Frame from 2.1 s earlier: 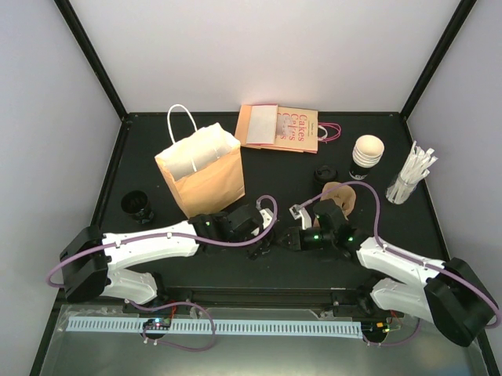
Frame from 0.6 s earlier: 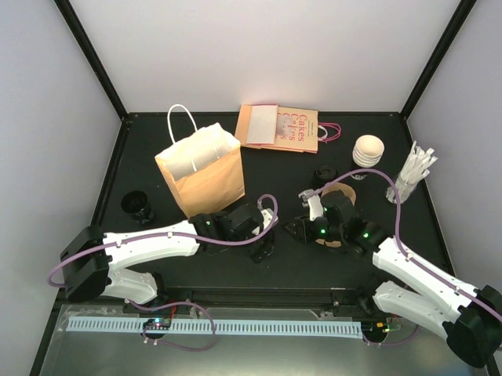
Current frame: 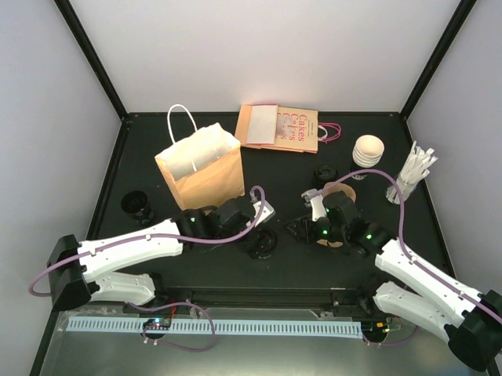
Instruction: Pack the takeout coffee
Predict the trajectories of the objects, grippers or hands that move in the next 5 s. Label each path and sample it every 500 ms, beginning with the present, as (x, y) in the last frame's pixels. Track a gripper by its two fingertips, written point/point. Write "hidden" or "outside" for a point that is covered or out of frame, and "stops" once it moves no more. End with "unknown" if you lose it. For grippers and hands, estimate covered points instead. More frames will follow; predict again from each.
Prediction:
robot's left gripper: (252, 219)/(272, 242) (230, 194)/(255, 216) (167, 164)/(201, 173) (143, 167)/(180, 173) (136, 168)/(173, 173) (135, 168)/(172, 174) (134, 174)/(172, 179) stops
robot's right gripper: (284, 226)/(297, 222) (271, 224)/(295, 210) (259, 234)/(282, 215) (256, 243)/(279, 224) (257, 244)/(279, 227) (251, 244)/(273, 224) (252, 246)/(273, 227) stops

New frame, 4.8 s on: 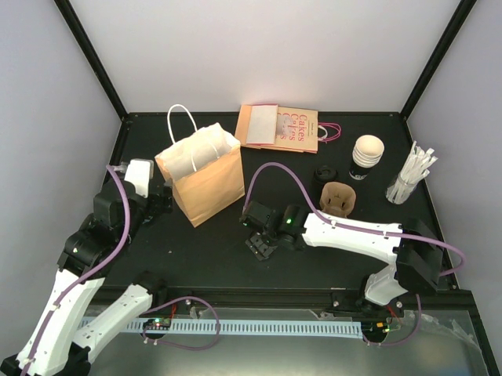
brown paper bag with white handles: (202, 172) (202, 172) (202, 172) (202, 172) (205, 172) (206, 172) (206, 172) (205, 171) (205, 173) (222, 190) (235, 203)
black lidded coffee cup: (264, 243) (264, 236) (267, 224) (275, 200) (275, 194) (275, 193) (273, 195) (272, 197) (274, 195) (283, 182) (283, 174)
robot's left gripper: (133, 176)/(171, 181) (132, 177)/(170, 180) (122, 174)/(157, 167) (137, 179)/(168, 171) (145, 170)/(174, 161) (156, 152)/(181, 155) (166, 137)/(189, 151) (175, 140)/(195, 152) (192, 146)/(192, 146) (212, 169)/(212, 169) (223, 177)/(223, 177)
robot's right gripper: (253, 247)/(271, 230) (255, 242)/(273, 226) (257, 226)/(276, 210) (267, 203)/(288, 189) (268, 196)/(289, 182) (269, 197)/(289, 182) (267, 200)/(287, 186) (268, 201)/(288, 186) (270, 199)/(290, 184) (276, 186)/(297, 170) (288, 183)/(309, 164)

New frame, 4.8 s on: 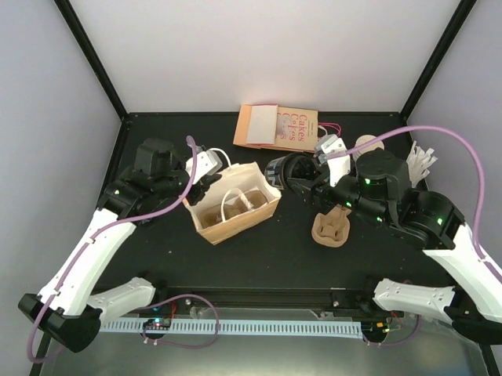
brown paper bag with white handles: (233, 202) (238, 205) (237, 204) (241, 212) (247, 225) (248, 231) (249, 232) (248, 231) (249, 237) (252, 246) (253, 249)
black lidded coffee cup: (289, 172) (271, 177) (257, 195) (260, 211) (265, 222) (266, 225) (266, 224) (264, 231) (261, 245) stops
brown pulp cup carrier: (235, 212) (238, 215) (238, 215) (242, 219) (245, 226) (246, 230) (248, 230) (247, 230) (247, 230) (249, 232) hidden
robot's left gripper: (220, 176)/(220, 176) (228, 178)/(228, 179) (230, 178)/(230, 178) (233, 180)/(235, 185) (217, 170)/(234, 199) (213, 181)/(228, 207) (236, 201)/(242, 220) (238, 204)/(238, 204) (237, 199)/(237, 199) (238, 227)/(238, 227) (241, 232)/(241, 232)
robot's right gripper: (290, 180)/(312, 162) (271, 185)/(289, 164) (257, 202)/(272, 182) (259, 218)/(273, 198) (264, 228)/(277, 209) (265, 231)/(278, 212) (265, 230)/(278, 211) (265, 233)/(278, 212) (260, 255)/(272, 231) (255, 274)/(264, 248) (247, 263)/(258, 238)

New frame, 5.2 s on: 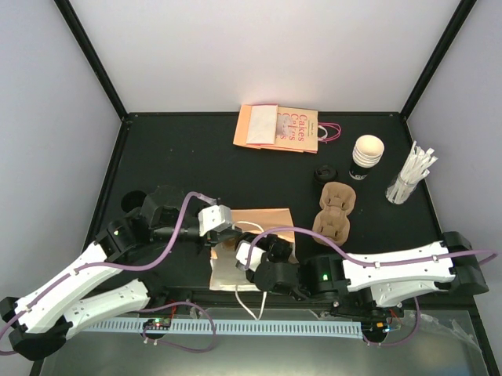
brown paper bag with white handles: (253, 250) (254, 249) (255, 247) (259, 241) (264, 237) (268, 234) (268, 233) (266, 233) (261, 235) (256, 239) (253, 243)
black lidded coffee cup: (261, 247) (266, 249) (268, 249) (271, 247) (273, 241) (273, 237) (272, 237) (271, 236) (265, 236) (255, 236) hidden
robot's left gripper: (241, 232)/(241, 232) (240, 233)/(240, 233) (242, 232)/(242, 233) (227, 192)/(237, 220) (208, 153)/(231, 162) (221, 156)/(243, 157) (223, 160)/(243, 160) (230, 168)/(246, 167) (236, 188)/(247, 185) (238, 196)/(247, 193) (238, 198)/(246, 194)
robot's right gripper: (246, 260)/(257, 236) (252, 259)/(265, 237) (253, 254)/(267, 233) (258, 250)/(273, 231) (260, 247)/(277, 228) (262, 244)/(279, 226) (261, 244)/(278, 226) (259, 243)/(276, 224) (256, 243)/(271, 224) (244, 242)/(256, 221) (238, 242)/(247, 221)

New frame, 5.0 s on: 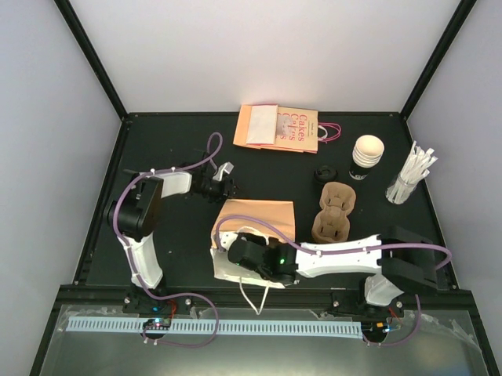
brown paper bag with white handles: (253, 243) (252, 244) (247, 245) (246, 246) (243, 246) (239, 247) (239, 248) (243, 248) (248, 248) stops
robot's left gripper: (238, 199)/(246, 196) (237, 199)/(245, 196) (238, 200)/(245, 197) (239, 201)/(246, 198) (240, 201)/(247, 198) (240, 202)/(247, 199) (241, 203)/(248, 200) (238, 203)/(249, 199) (240, 178)/(252, 174) (253, 193)/(264, 189) (254, 200)/(263, 196)
robot's right gripper: (236, 241)/(245, 220) (233, 240)/(240, 220) (228, 241)/(233, 221) (229, 242)/(235, 222) (225, 242)/(231, 221) (225, 243)/(231, 222) (228, 243)/(235, 223) (230, 243)/(237, 224) (234, 242)/(242, 222) stops

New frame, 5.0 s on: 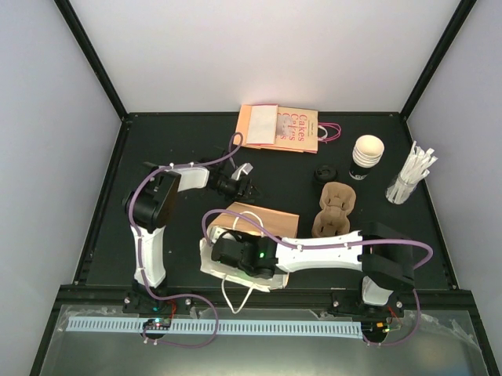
brown paper bag with white handles: (250, 247) (250, 248) (248, 250) (245, 253) (250, 236) (256, 219) (265, 206) (268, 202) (267, 205) stops
robot's left gripper: (254, 201)/(263, 198) (253, 206)/(261, 203) (253, 206)/(261, 204) (255, 207)/(262, 205) (255, 207)/(263, 206) (229, 188)/(243, 182) (217, 182)/(232, 177) (218, 184)/(232, 180) (218, 186)/(232, 182) (218, 190)/(232, 186) (218, 191)/(233, 187)
robot's right gripper: (235, 243)/(243, 222) (235, 244)/(243, 223) (234, 245)/(242, 225) (233, 247)/(240, 227) (234, 247)/(241, 227) (238, 231)/(249, 211) (246, 216)/(259, 200) (247, 210)/(261, 197) (245, 216)/(260, 201) stops

